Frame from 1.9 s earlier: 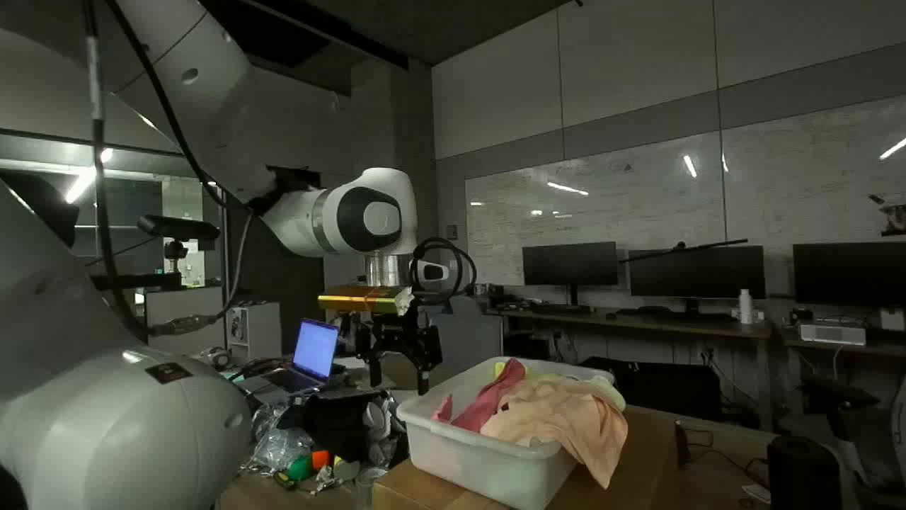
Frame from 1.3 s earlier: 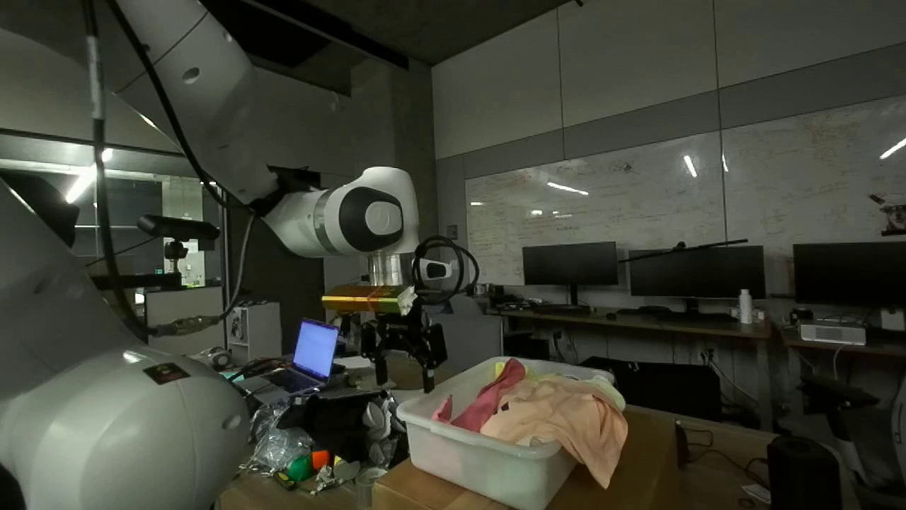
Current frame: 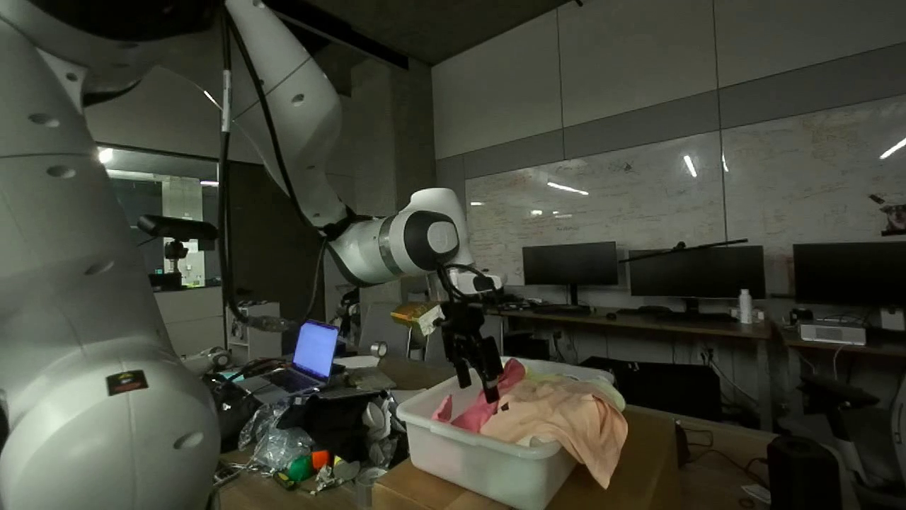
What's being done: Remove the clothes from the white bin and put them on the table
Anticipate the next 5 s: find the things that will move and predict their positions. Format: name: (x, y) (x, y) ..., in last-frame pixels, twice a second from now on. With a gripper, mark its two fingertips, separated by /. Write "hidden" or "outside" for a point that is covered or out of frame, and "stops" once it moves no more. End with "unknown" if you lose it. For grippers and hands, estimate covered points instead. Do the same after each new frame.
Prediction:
peach garment: (559, 422) (559, 422) (559, 422) (559, 422) (559, 422) (560, 423) (561, 423) (558, 411) (554, 369) (553, 333) (527, 331)
gripper: (493, 399)/(467, 387) (505, 407)/(489, 388) (525, 422)/(519, 400) (528, 435)/(526, 412) (527, 445)/(526, 423) (541, 448)/(539, 434) (544, 438)/(544, 436) (542, 412)/(542, 411) (555, 320)/(555, 319) (553, 247)/(553, 246) (522, 246)/(521, 245)

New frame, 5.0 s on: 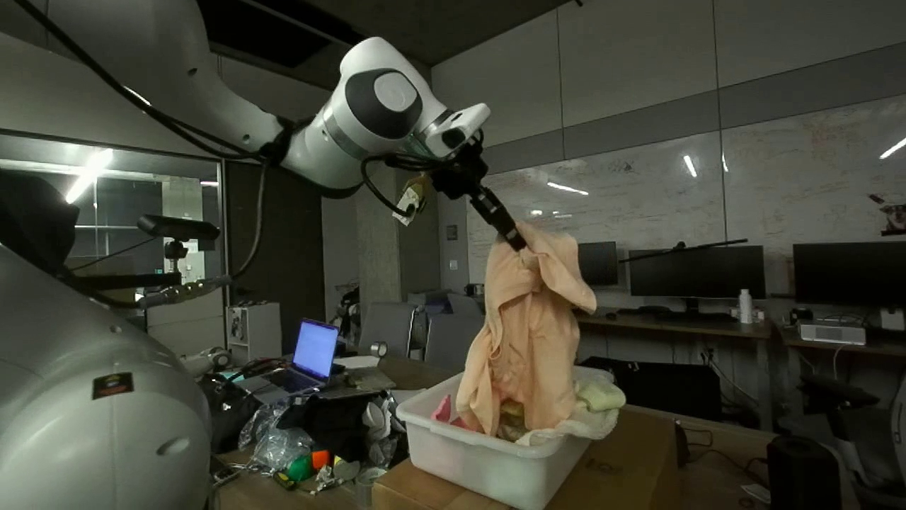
peach garment: (527, 331) (472, 343) (420, 347) (368, 350) (326, 353) (334, 340) (371, 456) (382, 490) stops
gripper: (522, 246)/(521, 245) (459, 263)/(458, 263) (396, 273)/(395, 272) (348, 274)/(346, 274) (323, 278)/(320, 278) (339, 273)/(337, 273) (390, 268)/(377, 269) (435, 277)/(405, 288) (475, 293)/(441, 303) (498, 325)/(462, 325) (493, 363)/(458, 351)

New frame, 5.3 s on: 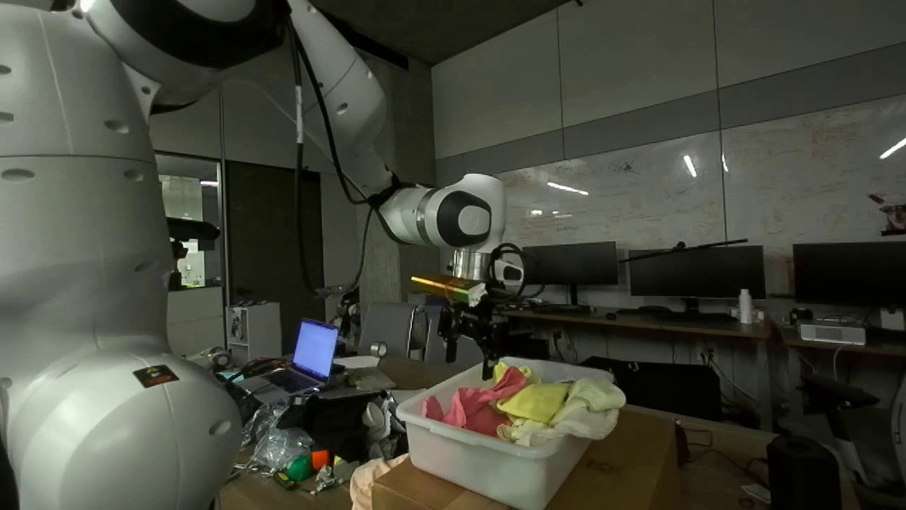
pink shirt with orange print: (477, 409) (477, 409) (477, 410) (477, 412) (477, 414) (478, 415) (478, 409) (477, 388) (466, 368) (457, 338) (461, 314)
gripper: (487, 378)/(452, 363) (488, 401)/(453, 384) (492, 414)/(457, 396) (499, 423)/(463, 405) (499, 434)/(472, 422) (490, 430)/(485, 428) (492, 402)/(490, 402) (486, 353)/(485, 353) (479, 304)/(478, 304) (474, 249)/(472, 249) (461, 209)/(460, 209)

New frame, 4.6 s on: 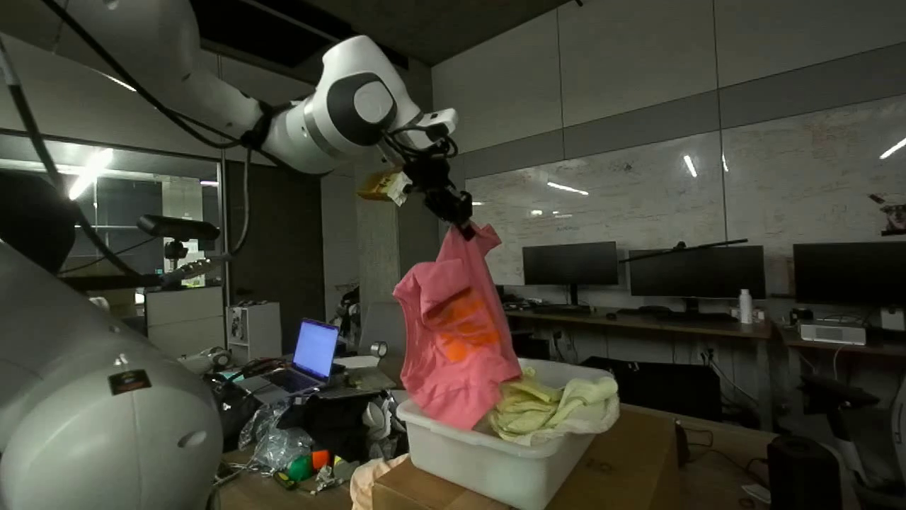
pink shirt with orange print: (456, 330) (458, 313) (408, 330) (389, 330) (371, 330) hidden hidden hidden hidden hidden hidden
gripper: (471, 238)/(471, 237) (457, 209)/(456, 209) (409, 236)/(408, 236) (374, 250)/(373, 251) (375, 254)/(374, 254) (409, 255)/(398, 259) (447, 263)/(419, 278) (490, 293)/(457, 308) (509, 328)/(471, 333) (504, 361)/(464, 358) (504, 390)/(462, 384)

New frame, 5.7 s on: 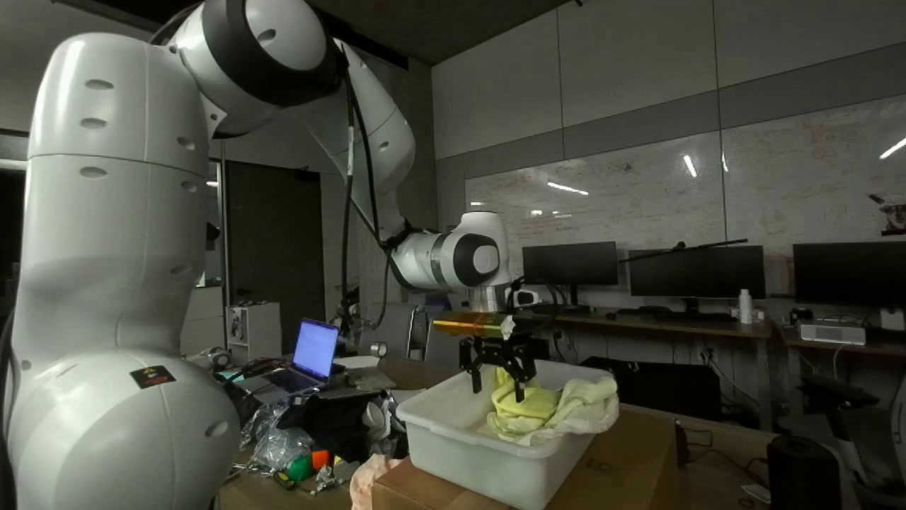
yellow garment: (545, 405) (545, 405) (545, 408) (545, 410) (547, 410) (550, 399) (553, 382) (553, 357) (508, 345) (453, 333) (391, 331)
gripper: (519, 399)/(479, 392) (534, 395)/(498, 390) (536, 408)/(503, 401) (534, 421)/(506, 415) (528, 424)/(518, 421) (528, 409)/(525, 408) (534, 360)/(530, 359) (526, 318)/(523, 317) (493, 299)/(490, 297) (433, 290)/(429, 289) (376, 287)/(372, 286)

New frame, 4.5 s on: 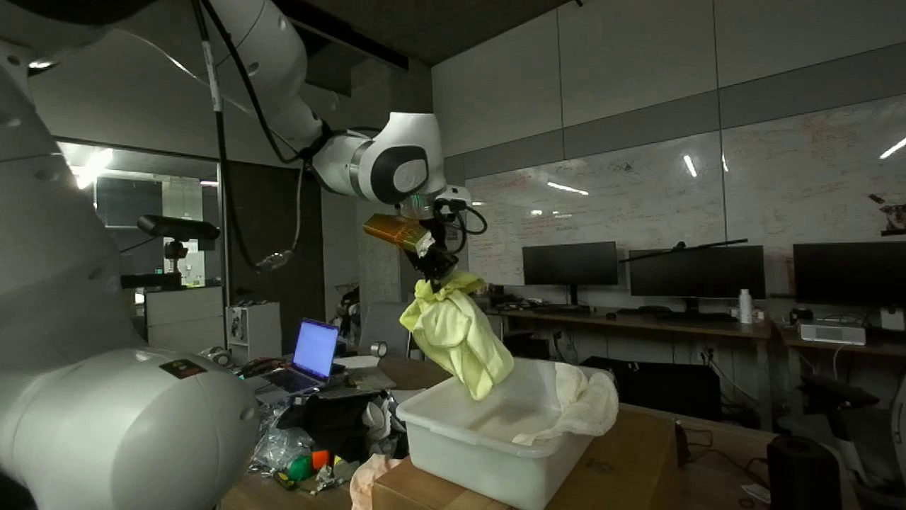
yellow garment: (457, 333) (394, 331) (344, 339) (365, 384) (386, 429) (401, 459) stops
gripper: (437, 291)/(433, 289) (379, 287)/(375, 286) (351, 293)/(346, 292) (370, 290)/(366, 290) (425, 294)/(405, 295) (475, 313)/(442, 317) (508, 342)/(474, 342) (521, 374)/(488, 372) (530, 384)/(498, 381) (539, 390)/(508, 386) (557, 401)/(527, 400)

